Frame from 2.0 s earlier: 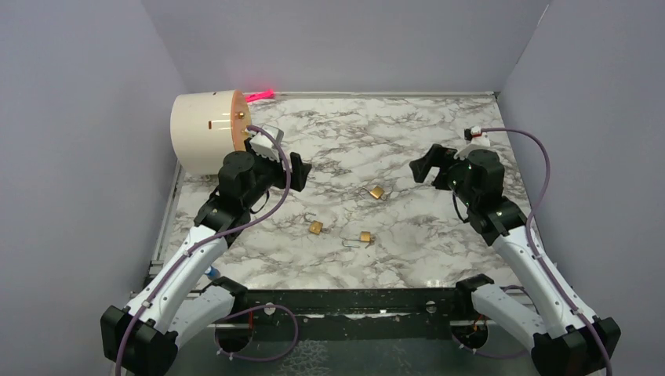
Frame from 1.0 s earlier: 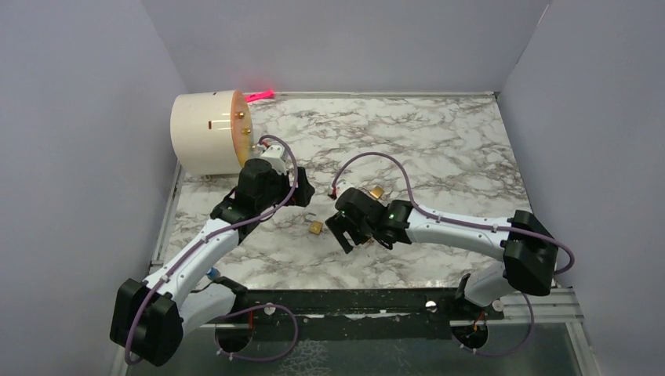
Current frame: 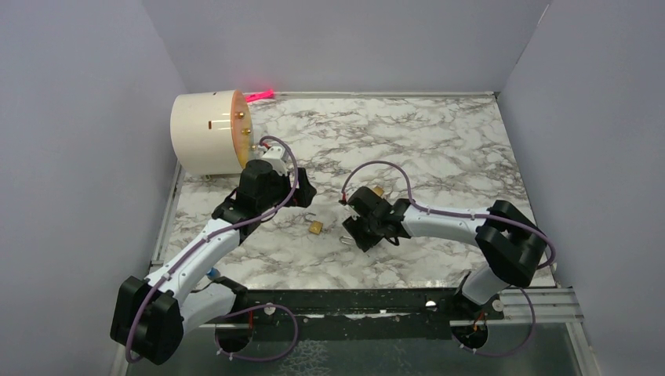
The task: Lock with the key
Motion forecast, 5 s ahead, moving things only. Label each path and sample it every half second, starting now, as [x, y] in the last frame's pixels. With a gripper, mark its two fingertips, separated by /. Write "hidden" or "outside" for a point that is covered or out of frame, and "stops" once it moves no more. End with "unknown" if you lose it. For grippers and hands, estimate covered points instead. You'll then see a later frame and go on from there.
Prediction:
long-shackle brass padlock: [357, 240] [359, 240] [355, 208] [351, 207] [352, 211] [353, 212] [356, 189] [348, 154] [346, 150] stops
small silver keys: hidden [366, 248] [365, 218] [363, 217] [365, 220] [367, 221] [366, 202] [362, 158] [362, 153] hidden hidden
robot's left gripper: [290, 187]/[316, 191] [291, 190]/[316, 194] [315, 189]/[333, 198] [333, 194]/[341, 211] [340, 202]/[341, 210] [342, 211]/[342, 211] [344, 184]/[344, 184] [333, 148]/[333, 148] stops
robot's right gripper: [358, 245]/[370, 235] [361, 240]/[364, 237] [360, 212]/[364, 209] [359, 212]/[361, 210] [359, 216]/[361, 214] [358, 215]/[365, 211] [368, 172]/[383, 152] [355, 165]/[363, 145] [351, 152]/[354, 133] [347, 151]/[348, 142] [346, 154]/[346, 147]

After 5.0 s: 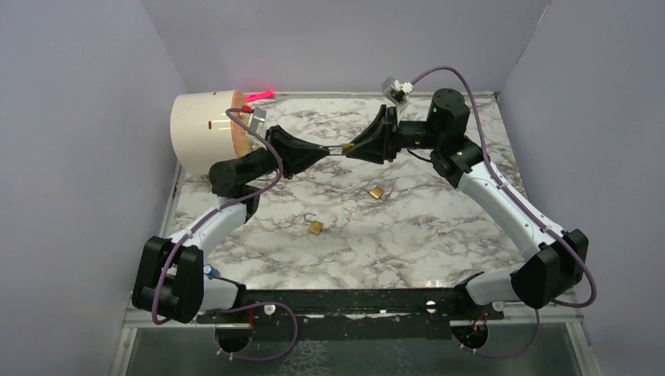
long-shackle brass padlock: [342, 150] [339, 151] [337, 154] [334, 153] [333, 149] [335, 151] [349, 171] [340, 163] stops
small silver keys: hidden [357, 161] [354, 163] [352, 162] [350, 159] [349, 161] [359, 182] [355, 172] [352, 170] stops
robot's left gripper: [328, 149]/[328, 149] [327, 149]/[327, 149] [326, 151]/[326, 151] [324, 150]/[324, 150] [325, 147]/[325, 147] [329, 142]/[329, 142] [346, 160]/[346, 160] [339, 154]/[339, 154] stops
robot's right gripper: [346, 154]/[346, 147] [346, 153]/[346, 152] [343, 155]/[343, 154] [340, 154]/[340, 153] [339, 150]/[339, 149] [333, 150]/[333, 149] [324, 160]/[327, 148] [351, 152]/[356, 138] [351, 167]/[354, 156] [347, 171]/[349, 162] [346, 170]/[346, 169]

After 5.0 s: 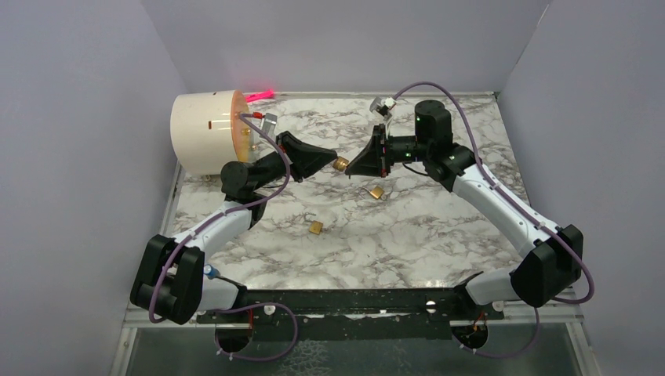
long-shackle brass padlock: [340, 163] [328, 156] [328, 166] [335, 172] [338, 172] hidden [336, 172] [336, 172] hidden hidden hidden
small silver keys: [349, 175] [353, 191] [355, 187] [346, 183] [344, 180] hidden hidden [342, 163] [343, 162] hidden hidden
robot's left gripper: [336, 152]/[336, 152] [324, 145]/[324, 145] [324, 157]/[324, 157] [332, 165]/[332, 165] [339, 162]/[339, 162] [338, 161]/[340, 161] [324, 160]/[345, 158] [316, 161]/[342, 159] [303, 167]/[331, 164] [353, 151]/[366, 171] [342, 151]/[359, 171]
robot's right gripper: [346, 170]/[346, 169] [353, 184]/[353, 183] [354, 181]/[355, 180] [345, 177]/[345, 177] [342, 177]/[343, 177] [336, 172]/[337, 172] [341, 171]/[341, 171] [336, 164]/[339, 163] [339, 165]/[352, 164] [368, 150]/[384, 150] [375, 157]/[391, 156]

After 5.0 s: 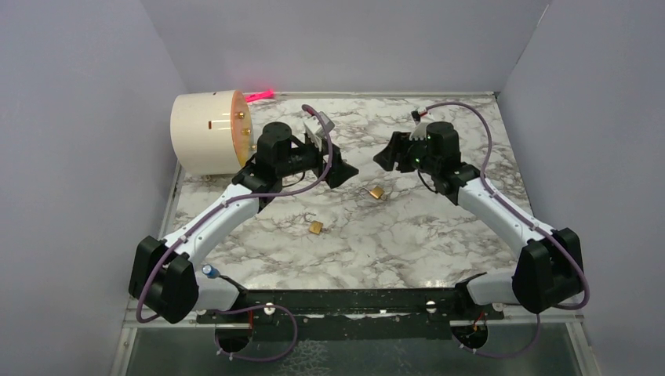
robot's left gripper: [342, 150]/[358, 170] [326, 142]/[348, 160] [304, 132]/[329, 138] [302, 133]/[327, 140] [314, 144]/[336, 153] [328, 155]/[347, 167] [337, 170]/[349, 187] [354, 185]/[351, 204] [359, 189]/[354, 208] [350, 176]/[358, 193] [341, 175]/[354, 190]
robot's right gripper: [375, 157]/[392, 156] [382, 165]/[400, 163] [386, 175]/[403, 173] [379, 188]/[397, 186] [366, 192]/[384, 188] [366, 196]/[386, 190] [364, 189]/[380, 183] [367, 192]/[381, 187] [370, 195]/[385, 190] [372, 194]/[382, 190] [368, 198]/[375, 195]

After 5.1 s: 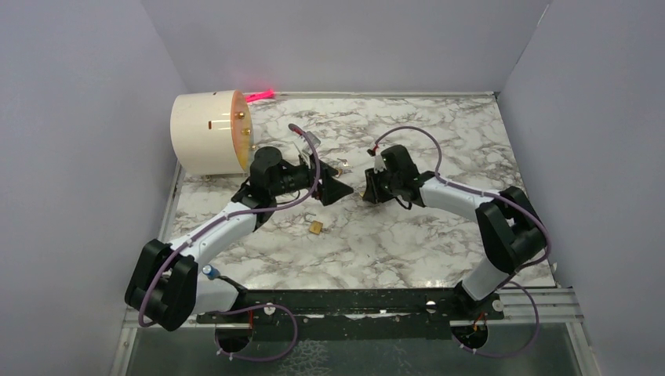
wide brass padlock: [365, 194] [357, 187] [356, 181] [356, 184] [356, 183] [356, 183] [356, 184] [356, 184] [355, 185] [351, 179] [345, 156]
robot's left gripper: [340, 173]/[353, 189] [329, 168]/[336, 181] [334, 176]/[338, 182] [346, 186]/[349, 190] [347, 189]/[349, 190] [345, 187]/[349, 190] [342, 178]/[345, 180] [343, 182]/[345, 183] [344, 185]/[344, 185] [341, 188]/[341, 188] [336, 160]/[336, 160]
robot's right gripper: [366, 197]/[373, 194] [361, 190]/[367, 187] [361, 185]/[365, 182] [360, 188]/[364, 185] [360, 188]/[364, 184] [360, 188]/[364, 184] [360, 188]/[364, 185] [360, 189]/[364, 185] [360, 189]/[364, 185] [353, 194]/[362, 183] [353, 168]/[363, 149]

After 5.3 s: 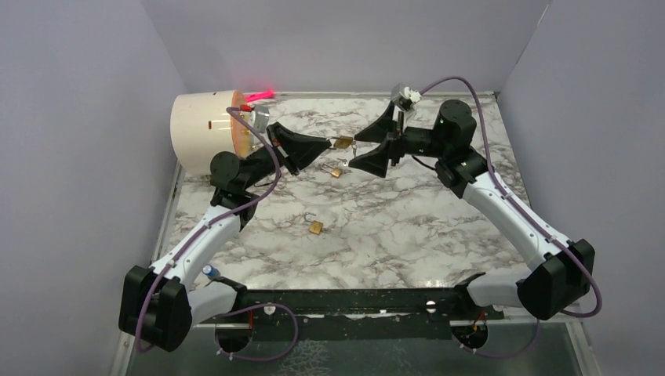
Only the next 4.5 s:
wide brass padlock: [342, 142] [341, 132] [342, 130] [337, 131] [335, 131] [334, 131] [333, 132] [335, 138] [341, 146] [344, 150]
robot's left gripper: [330, 140]/[330, 140] [328, 131]/[328, 131] [327, 129]/[327, 129] [322, 126]/[322, 126] [320, 125]/[320, 125] [320, 125]/[320, 125] [320, 126]/[320, 126] [321, 132]/[321, 132] [328, 147]/[328, 147] [330, 154]/[330, 154]
robot's right gripper: [350, 162]/[354, 138] [347, 149]/[350, 120] [342, 142]/[342, 121] [342, 143]/[340, 126] [340, 141]/[337, 127] [338, 140]/[336, 128] [335, 138]/[335, 134] [338, 142]/[337, 141] [349, 151]/[348, 150] [352, 153]/[350, 152]

